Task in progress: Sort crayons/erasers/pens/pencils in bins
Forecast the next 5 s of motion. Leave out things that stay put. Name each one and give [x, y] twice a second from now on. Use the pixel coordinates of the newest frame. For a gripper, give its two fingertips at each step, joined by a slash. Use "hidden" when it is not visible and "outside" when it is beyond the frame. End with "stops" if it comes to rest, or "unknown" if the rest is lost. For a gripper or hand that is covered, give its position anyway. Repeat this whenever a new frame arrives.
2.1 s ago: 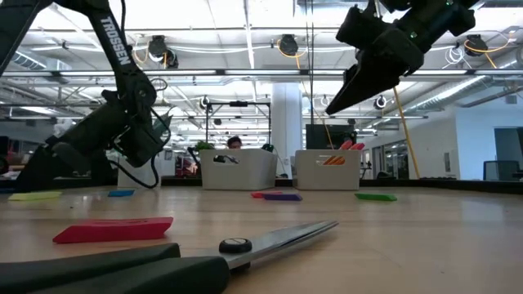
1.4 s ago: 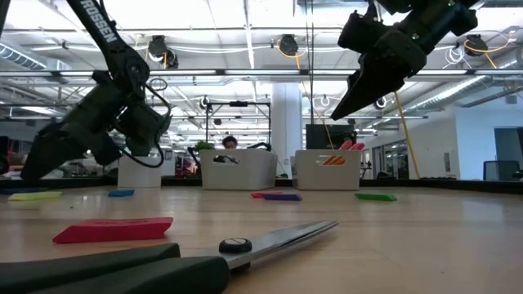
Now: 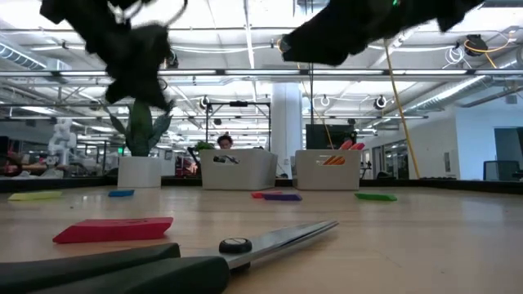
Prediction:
dark blue eraser: [168, 107] [217, 62] [258, 30] [262, 49] hidden hidden hidden hidden hidden hidden hidden
scissors with dark handles: [163, 261] [163, 261] [163, 261] [163, 261] [163, 261] [163, 261] [163, 261] [163, 261] [179, 265] [195, 268] [194, 268]
robot's left gripper: [170, 113]/[171, 111] [247, 28]/[247, 26] [258, 37]/[258, 35] [251, 36]/[250, 31] [227, 38]/[220, 24] [221, 36]/[211, 17] [224, 34]/outside outside [155, 5]/outside [176, 21]/outside [173, 19]/outside
robot's right gripper: [288, 43]/[286, 57] [247, 43]/[255, 63] [250, 47]/[252, 55] [261, 63]/[261, 64] [446, 34]/[444, 37] outside outside outside/[378, 24] [244, 198]/[194, 176] [269, 204]/[217, 190] [300, 263]/[228, 228]

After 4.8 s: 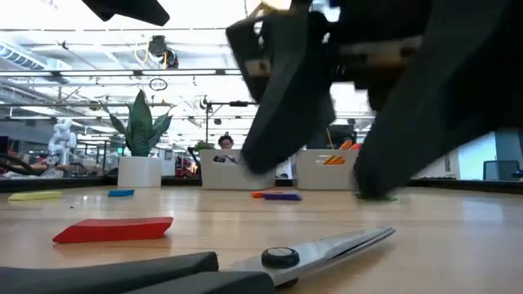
scissors with dark handles: [196, 266] [191, 270] [275, 172] [318, 56] [335, 8] [329, 6] [320, 6] [287, 15] [255, 55] [251, 111] [255, 144]
robot's left gripper: [170, 22]/outside [173, 19]/outside [180, 42]/[172, 21] [202, 99]/[200, 71] [250, 50]/outside outside outside outside [257, 67]/[259, 65] [239, 122]/[242, 120] [248, 153]/[252, 151]
robot's right gripper: [333, 165]/[253, 152] outside/[271, 290] [365, 242]/[341, 236] [349, 38]/[341, 37] [317, 6]/[315, 3] outside outside outside outside [285, 52]/[289, 53] [295, 94]/[297, 94]

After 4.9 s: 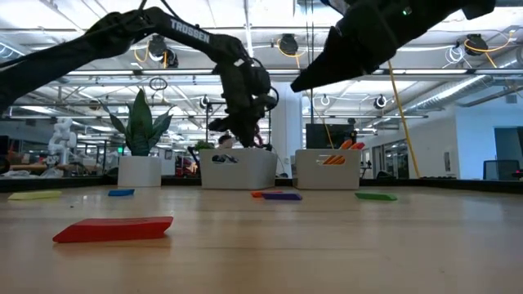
purple eraser: [283, 197] [283, 197] [283, 197] [283, 197] [286, 186] [293, 121] [298, 38] [302, 31] [287, 16] hidden hidden
robot's left gripper: [247, 149]/[251, 147] [241, 129]/[249, 124] [234, 20]/[239, 11] outside [213, 34]/[207, 19] [208, 41]/[200, 36] [270, 11]/[265, 31] [308, 12]/[308, 31] [303, 13]/[303, 16] outside outside
robot's right gripper: [291, 88]/[293, 88] [297, 113]/[297, 111] [280, 183]/[285, 177] [282, 206]/[288, 204] [308, 221]/[309, 218] [282, 119]/[282, 124] [294, 34]/[291, 46] [299, 10]/[294, 24] [297, 8]/[292, 27] outside/[283, 23] [292, 1]/[281, 36]

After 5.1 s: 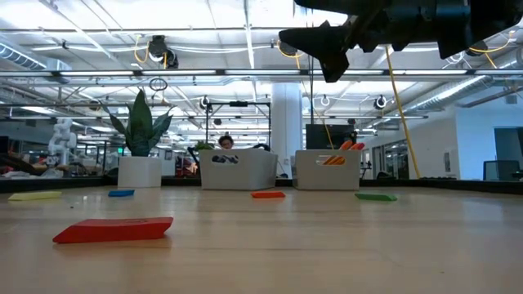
red eraser: [114, 229] [114, 229] [114, 229] [114, 229] [114, 229] [114, 229] [137, 224] [163, 159] [190, 79] [209, 17] [200, 23]
robot's left gripper: outside outside outside [77, 17]/outside [124, 21]/[118, 2] [136, 19]/[132, 0] outside [170, 85]/[173, 56] [185, 83]/[188, 23] [197, 46]/outside [203, 23]/[202, 6]
robot's right gripper: [293, 1]/[282, 35] [303, 18]/[283, 38] [123, 144]/[135, 140] [88, 181]/[106, 174] [94, 209]/[107, 199] [118, 242]/[131, 230] [134, 242]/[139, 236] [185, 61]/[188, 57] [209, 38]/[212, 32] [203, 19]/[207, 14] [190, 23]/[194, 18]

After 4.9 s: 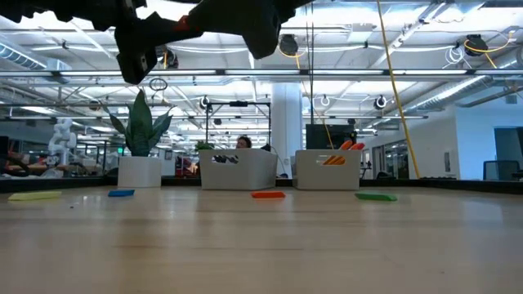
green eraser: [376, 197] [376, 197] [376, 197] [376, 197] [376, 197] [376, 197] [376, 197] [376, 197] [376, 197] [350, 154] [306, 86]
robot's left gripper: [202, 28]/outside [208, 21]/[208, 18] outside outside outside [56, 6]/outside [160, 48]/[170, 31] [169, 80]/[179, 69] [174, 58]/[183, 45] [215, 147]/[227, 124] [273, 104]/[276, 53]
robot's right gripper: [193, 25]/[197, 20] [190, 9]/[201, 2] outside [287, 59]/[286, 54] [277, 139]/[282, 133] [301, 166]/[313, 162] [348, 165]/[358, 160] [351, 191]/[363, 188] [364, 209]/[370, 207] [336, 161]/[336, 157] [280, 77]/[280, 72]

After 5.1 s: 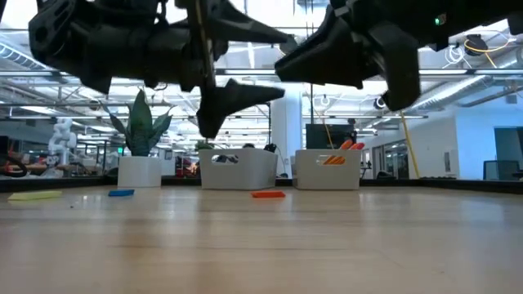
green eraser: [298, 74] [295, 71] [279, 70] hidden hidden hidden hidden hidden hidden hidden hidden
orange eraser: [268, 194] [268, 194] [268, 194] [268, 194] [268, 194] [268, 194] [268, 194] [279, 193] [288, 170] [278, 92] [274, 77]
robot's left gripper: [282, 90]/[284, 40] [295, 72]/[298, 54] [289, 67]/[290, 64] [48, 39]/[47, 34] outside outside outside [116, 39]/[116, 17] [184, 149]/[195, 126] [241, 116]/[245, 82] [263, 79]/[265, 40]
robot's right gripper: [279, 76]/[278, 71] [275, 71]/[275, 66] [274, 46]/[276, 39] [305, 9]/[304, 6] [301, 43]/[300, 37] [244, 127]/[243, 130] [256, 194]/[248, 193] [287, 216]/[283, 214] [282, 174]/[279, 171] [262, 91]/[262, 88] [260, 62]/[260, 58]

